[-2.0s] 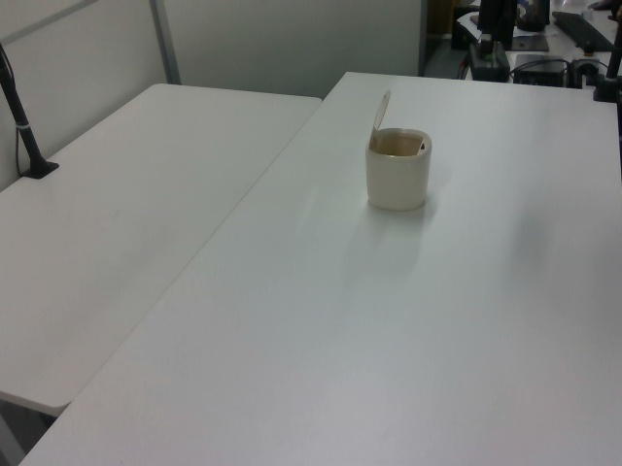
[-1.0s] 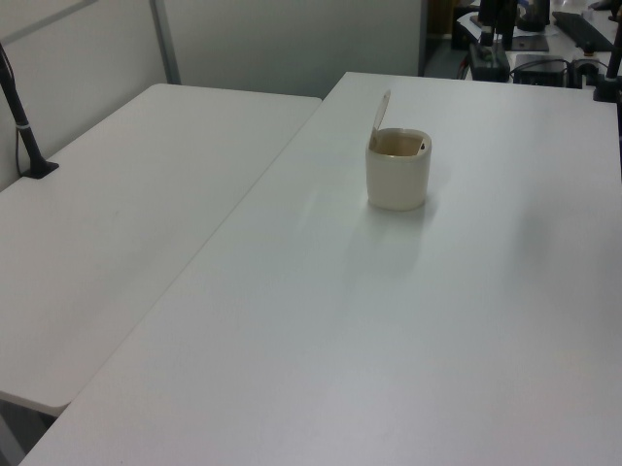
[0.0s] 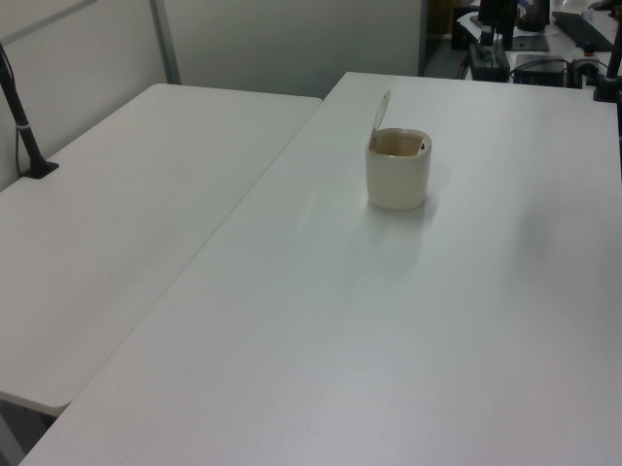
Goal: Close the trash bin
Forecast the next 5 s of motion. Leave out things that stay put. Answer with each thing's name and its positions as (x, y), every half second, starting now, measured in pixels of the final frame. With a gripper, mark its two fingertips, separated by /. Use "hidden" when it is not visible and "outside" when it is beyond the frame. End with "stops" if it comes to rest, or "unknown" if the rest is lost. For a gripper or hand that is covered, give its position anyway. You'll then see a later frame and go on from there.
cream trash bin lid: (380, 117) (380, 117) (380, 117) (380, 117) (380, 117) (380, 117) (380, 117) (380, 117) (380, 117) (385, 122) (395, 132)
gripper: (502, 33)/(487, 45) (501, 33)/(487, 45) (501, 34)/(487, 46) (493, 38)/(482, 48) (482, 47)/(481, 49) (433, 40)/(433, 40) (374, 52)/(374, 53) (358, 67)/(358, 67) (359, 85)/(359, 85) (381, 112)/(381, 112) (391, 126)/(390, 127)

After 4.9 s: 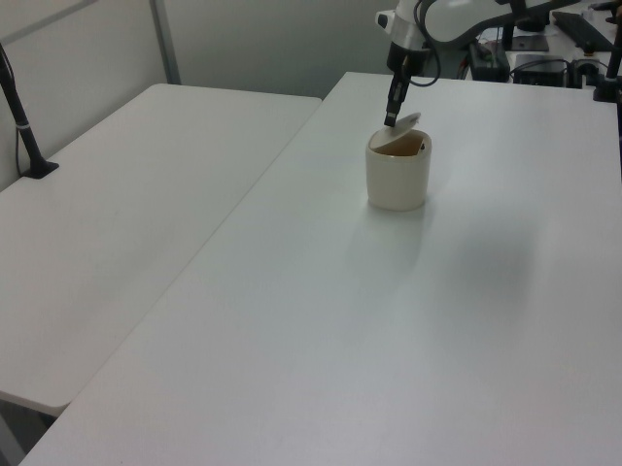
gripper: (389, 125)/(389, 125) (400, 128)/(400, 128) (416, 133)/(416, 133) (421, 134)/(421, 134) (424, 139)/(424, 140) (424, 140)/(424, 140) (424, 142)/(424, 142) (423, 140)/(423, 141) (427, 111)/(427, 111) (455, 87)/(455, 88) (487, 68)/(486, 68)

